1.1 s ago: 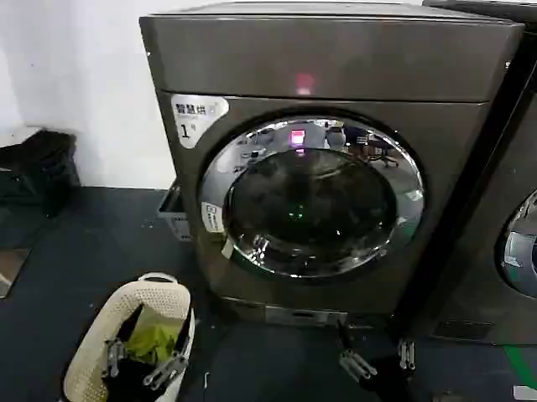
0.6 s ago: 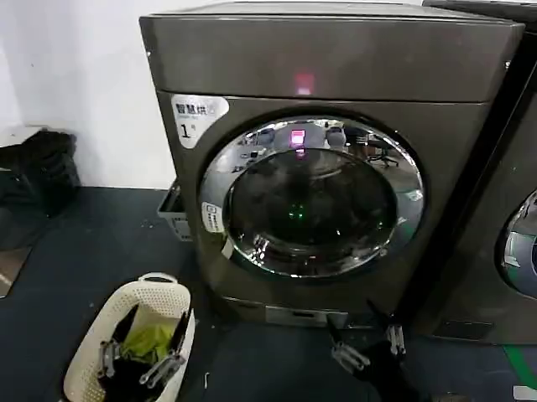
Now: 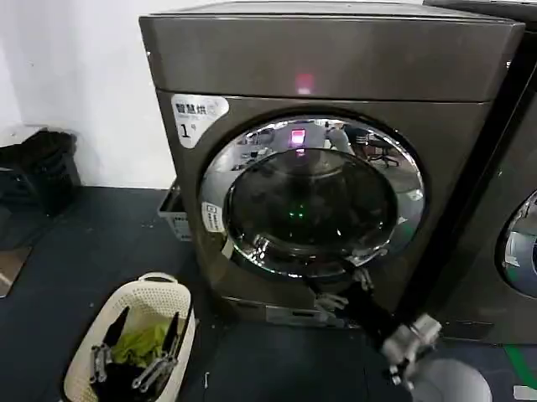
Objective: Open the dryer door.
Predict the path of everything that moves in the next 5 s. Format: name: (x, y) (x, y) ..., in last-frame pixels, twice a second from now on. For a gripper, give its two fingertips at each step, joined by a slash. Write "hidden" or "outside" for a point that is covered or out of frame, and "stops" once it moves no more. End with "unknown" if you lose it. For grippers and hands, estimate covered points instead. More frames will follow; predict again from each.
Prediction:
round chrome and glass dryer door: (311, 198) (311, 198) (311, 198) (311, 200) (311, 202) (309, 212) (307, 230) (312, 250) (321, 269) (330, 275) (386, 295)
robot's left gripper: (124, 314)/(169, 317) (117, 316)/(163, 317) (114, 316)/(160, 317) (115, 317)/(160, 317) (119, 318)/(163, 319) (107, 299)/(147, 303) (83, 260)/(120, 265) (103, 232)/(134, 243) (190, 218)/(213, 233) (265, 230)/(282, 253) (313, 246)/(330, 278)
robot's right gripper: (294, 267)/(321, 249) (246, 251)/(269, 228) (213, 242)/(234, 218) (196, 236)/(216, 213) (186, 243)/(204, 218) (195, 271)/(210, 241) (203, 316)/(211, 278) (234, 376)/(230, 326) (308, 362)/(310, 311) (456, 264)/(491, 247) outside

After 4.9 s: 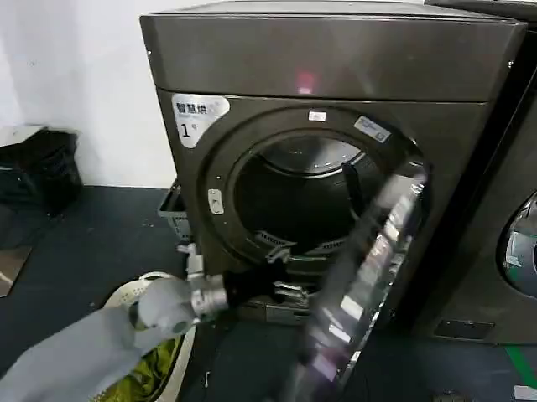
round chrome and glass dryer door: (362, 293) (480, 303) (506, 289) (514, 276) (515, 269) stops
robot's left gripper: (301, 242)/(318, 272) (348, 250)/(365, 286) (394, 253)/(413, 291) (434, 260)/(457, 298) (467, 250)/(495, 288) (470, 240)/(500, 277) (424, 221)/(452, 254) (321, 205)/(345, 232) (231, 251)/(247, 281) (130, 311)/(129, 346) (86, 322)/(73, 359)

